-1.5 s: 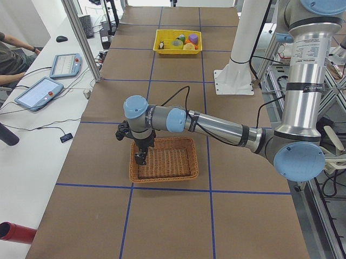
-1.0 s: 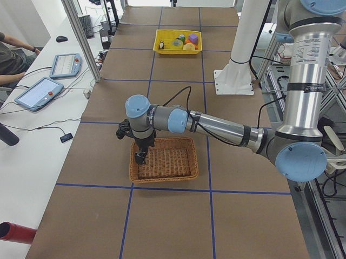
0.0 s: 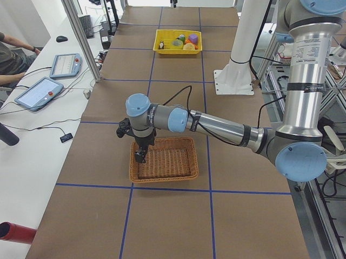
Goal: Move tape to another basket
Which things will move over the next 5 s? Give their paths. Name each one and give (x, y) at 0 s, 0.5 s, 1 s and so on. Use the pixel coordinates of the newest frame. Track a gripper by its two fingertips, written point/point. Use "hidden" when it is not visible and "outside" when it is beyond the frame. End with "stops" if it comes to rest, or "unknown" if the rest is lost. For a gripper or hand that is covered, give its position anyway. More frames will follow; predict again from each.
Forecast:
yellow tape roll: (177, 45) (177, 45) (177, 45) (177, 45) (177, 45) (177, 45) (178, 45) (175, 41) (173, 36) (175, 34) (179, 36)
robot's left gripper: (144, 162)/(152, 146) (144, 162)/(152, 146) (144, 162)/(152, 146) (144, 163)/(152, 147) (144, 163)/(152, 147) (144, 163)/(152, 148) (144, 163)/(152, 148) (144, 163)/(152, 147) (143, 157)/(151, 141) (145, 147)/(151, 131) (146, 145)/(151, 129)
robot's right gripper: (173, 10)/(170, 6) (173, 12)/(169, 8) (171, 16)/(166, 13) (171, 32)/(165, 29) (174, 41)/(168, 38) (175, 44)/(170, 41) (175, 46)/(172, 44) (173, 42)/(172, 42) (167, 39)/(166, 38) (170, 37)/(169, 38) (178, 39)/(177, 40)

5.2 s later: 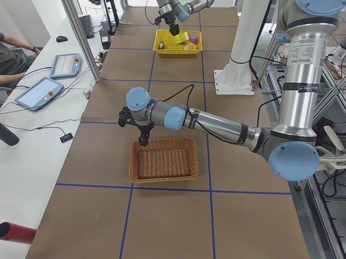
yellow tape roll: (181, 38) (183, 50) (185, 51) (186, 51) (187, 50) (188, 49) (189, 47) stops
robot's left gripper: (146, 143)/(151, 127) (147, 140)/(151, 124) (148, 132)/(151, 116) (152, 114)/(152, 98) (160, 94)/(159, 78) (168, 74)/(166, 58) (178, 58)/(175, 43) (183, 51)/(180, 37) (186, 49)/(182, 36) (188, 48)/(185, 36) (190, 47)/(187, 36)
robot's right gripper: (178, 42)/(177, 42) (181, 52)/(180, 52) (183, 56)/(182, 56) (184, 56)/(184, 57) (186, 55)/(185, 57) (187, 54)/(187, 56) (187, 53)/(188, 56) stops

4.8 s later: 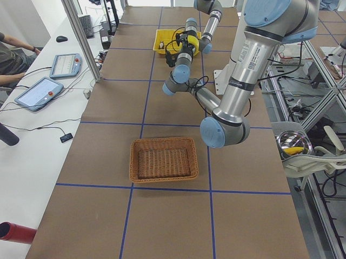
yellow tape roll: (189, 46) (191, 46) (192, 46) (189, 48) (181, 52) (167, 67) (155, 95) (144, 116) (145, 136) (151, 151) (156, 154)
robot's left gripper: (189, 48)/(186, 36) (190, 45)/(188, 36) (191, 41)/(190, 38) (191, 42)/(190, 39) (185, 47)/(184, 43) (165, 60)/(164, 56) (154, 86)/(154, 83) (145, 107)/(145, 103) (143, 130)/(143, 126) (153, 147)/(152, 143) (161, 152)/(160, 148)
robot's right gripper: (189, 53)/(190, 56) (189, 53)/(190, 56) (188, 50)/(191, 58) (189, 46)/(192, 58) (185, 46)/(186, 56) (175, 46)/(173, 54) (163, 36)/(162, 40) (160, 30)/(158, 30) (160, 24)/(157, 22) (162, 19)/(158, 15) (163, 19)/(160, 15)

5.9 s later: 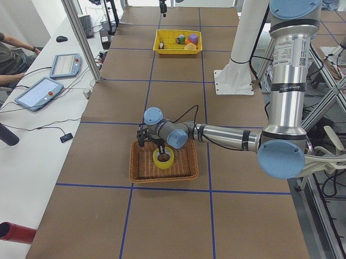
robot's left gripper: (163, 152)/(162, 147) (158, 150)/(156, 136) (147, 148)/(150, 132) (143, 163)/(150, 147) (147, 175)/(153, 158) (147, 166)/(152, 149) (148, 163)/(153, 146) (148, 163)/(154, 146) stops
robot's right gripper: (163, 19)/(161, 15) (163, 18)/(160, 15) (162, 12)/(160, 8) (165, 8)/(164, 4) (167, 7)/(166, 3) (168, 7)/(167, 3) (168, 9)/(167, 5) stops

